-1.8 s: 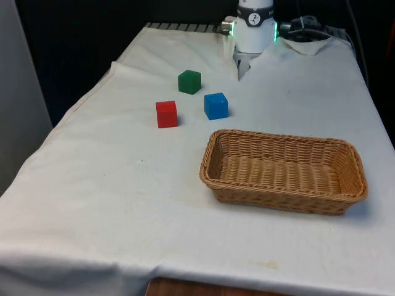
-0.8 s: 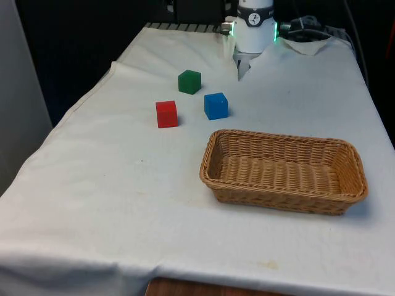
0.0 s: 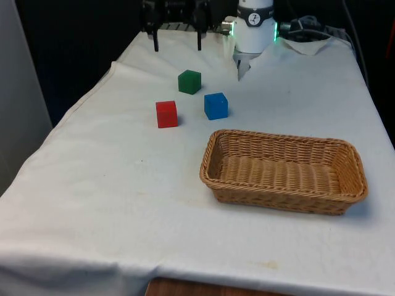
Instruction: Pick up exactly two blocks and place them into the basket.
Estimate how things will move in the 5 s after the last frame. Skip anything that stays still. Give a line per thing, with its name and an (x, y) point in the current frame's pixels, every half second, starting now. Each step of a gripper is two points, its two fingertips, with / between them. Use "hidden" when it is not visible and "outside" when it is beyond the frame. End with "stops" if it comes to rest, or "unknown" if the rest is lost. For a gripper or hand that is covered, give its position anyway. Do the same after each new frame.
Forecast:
red cube: (167, 115) (167, 115) (167, 115) (167, 115) (167, 115) (167, 115) (167, 113) (167, 111) (167, 107) (170, 98) (180, 89)
black two-finger gripper: (157, 51)/(199, 49) (160, 70)/(201, 69) (160, 89)/(200, 87) (152, 105)/(191, 102) (152, 116)/(189, 114) (150, 118)/(187, 116) (152, 117)/(184, 115) (153, 115)/(181, 113) (155, 111)/(179, 111) (157, 101)/(183, 102) (167, 92)/(193, 93)

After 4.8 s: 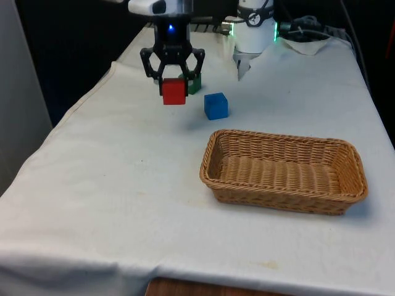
red cube: (174, 92) (189, 84) (205, 79) (222, 74) (238, 68) (266, 62) (287, 78) (299, 109) (303, 141) (305, 161) (304, 165)
black two-finger gripper: (161, 95)/(187, 96) (177, 88)/(203, 88) (192, 83)/(219, 83) (208, 78)/(236, 77) (225, 73)/(254, 71) (251, 69)/(281, 66) (271, 84)/(303, 81) (282, 116)/(315, 115) (286, 147)/(319, 147) (286, 161)/(321, 162) (278, 150)/(320, 151)

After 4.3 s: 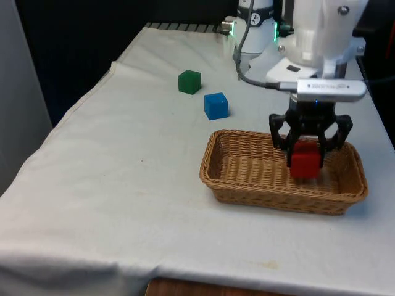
red cube: (305, 160) (304, 164) (304, 168) (304, 171) stops
black two-finger gripper: (289, 166)/(322, 166) (281, 154)/(320, 156) (273, 143)/(319, 145) (266, 129)/(317, 132) (260, 107)/(310, 109) (254, 85)/(303, 87) (244, 81)/(291, 81) (233, 84)/(278, 83) (224, 89)/(267, 87) (219, 93)/(259, 90) (212, 99)/(249, 96)

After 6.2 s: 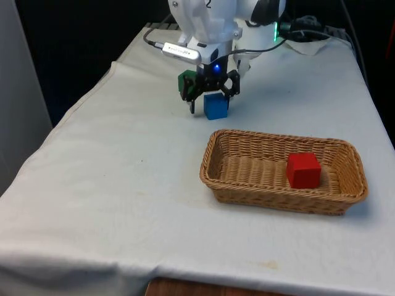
blue cube: (216, 106) (214, 106) (215, 103) (224, 88) (234, 74) (246, 66) (258, 61) (264, 71) (272, 83) (276, 86) (281, 100)
black two-finger gripper: (193, 113)/(227, 109) (197, 111)/(225, 108) (203, 107)/(225, 104) (212, 92)/(235, 89) (221, 79)/(246, 76) (231, 70)/(258, 67) (244, 67)/(271, 63) (250, 76)/(278, 72) (257, 88)/(286, 84) (261, 91)/(291, 88) (264, 104)/(295, 103)

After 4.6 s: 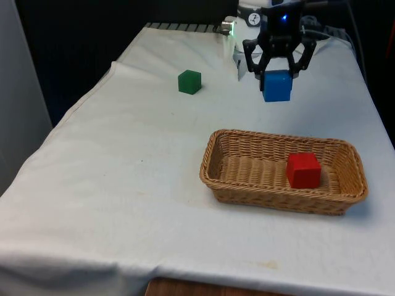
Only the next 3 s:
blue cube: (277, 86) (281, 103) (269, 133) (255, 149) (254, 151) (254, 153) (254, 155)
black two-finger gripper: (262, 91)/(291, 89) (265, 107)/(296, 106) (253, 136)/(283, 136) (240, 152)/(269, 154) (237, 140)/(272, 142) (234, 128)/(275, 131) (231, 117)/(278, 119)

